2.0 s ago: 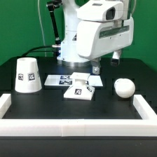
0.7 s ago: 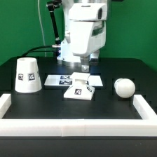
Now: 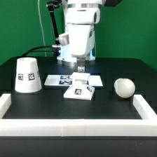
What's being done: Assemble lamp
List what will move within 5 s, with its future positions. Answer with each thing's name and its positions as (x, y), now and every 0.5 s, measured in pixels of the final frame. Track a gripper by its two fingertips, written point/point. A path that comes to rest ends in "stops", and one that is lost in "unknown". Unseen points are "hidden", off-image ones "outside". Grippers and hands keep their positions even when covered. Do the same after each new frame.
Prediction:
white square lamp base: (79, 88) (79, 88) (79, 88) (79, 88) (79, 88) (79, 88) (80, 88) (83, 93) (86, 100) (91, 102) (102, 103)
gripper: (82, 72)/(85, 67) (78, 72)/(82, 67) (76, 74)/(80, 68) (76, 77)/(80, 71) (76, 83)/(81, 76) (77, 82)/(80, 76) (77, 82)/(80, 77) (80, 85)/(84, 80) (82, 93)/(90, 88) (80, 93)/(93, 89) (94, 94)/(113, 92)

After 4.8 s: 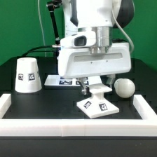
white square lamp base: (98, 103) (108, 105) (119, 107) (124, 108) (125, 109) (126, 111) stops
gripper: (88, 93)/(106, 91) (106, 96)/(125, 94) (111, 99)/(131, 96) (112, 98)/(133, 96) (113, 100)/(134, 98) (115, 103)/(137, 101) (113, 104)/(140, 102) (111, 91)/(138, 88) (114, 76)/(138, 73) (114, 78)/(138, 76) (116, 79)/(138, 76)

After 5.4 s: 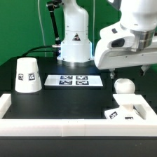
white lamp bulb: (125, 88) (125, 88) (125, 88) (125, 88) (124, 88) (123, 79) (121, 64) (118, 60) (113, 58) (112, 59) (109, 62)
gripper: (116, 78)/(138, 75) (115, 78)/(137, 76) (115, 83)/(137, 81) (113, 90)/(135, 87) (114, 92)/(132, 90) (113, 90)/(131, 86) (110, 65)/(130, 60) (109, 71)/(129, 66) (103, 62)/(125, 57) (99, 63)/(122, 59) (95, 61)/(119, 60)

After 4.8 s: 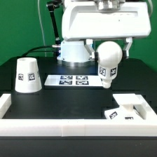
white lamp bulb: (109, 62) (113, 61) (122, 61) (129, 61) (128, 67) (129, 70) (130, 75) (128, 76) (127, 77) stops
gripper: (98, 60)/(121, 58) (103, 56)/(127, 56) (111, 57)/(135, 57) (118, 56)/(141, 56) (117, 62)/(140, 62) (118, 65)/(141, 65) (119, 71)/(142, 70) (119, 74)/(141, 73) (116, 74)/(143, 73) (117, 63)/(144, 62) (118, 63)/(145, 62)

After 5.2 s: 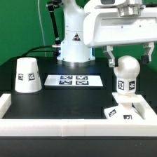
white lamp bulb: (127, 77) (127, 77) (127, 77) (127, 78) (128, 78) (128, 78) (130, 77) (130, 77) stops
gripper: (117, 66)/(143, 63) (116, 70)/(142, 65) (113, 74)/(139, 70) (116, 74)/(138, 70) (115, 73)/(140, 71) (115, 72)/(139, 73) (121, 70)/(139, 73) (123, 70)/(138, 74) (117, 71)/(144, 72) (115, 72)/(145, 70) (117, 73)/(143, 70)

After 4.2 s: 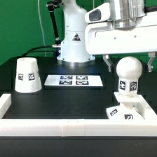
gripper: (116, 71)/(145, 71) (116, 72)/(145, 71) (119, 73)/(142, 69) (123, 74)/(138, 69) (128, 74)/(131, 69) (129, 75)/(127, 69) (125, 74)/(131, 70) (120, 73)/(137, 71) (117, 72)/(140, 71) (113, 72)/(138, 73) (117, 70)/(138, 73)

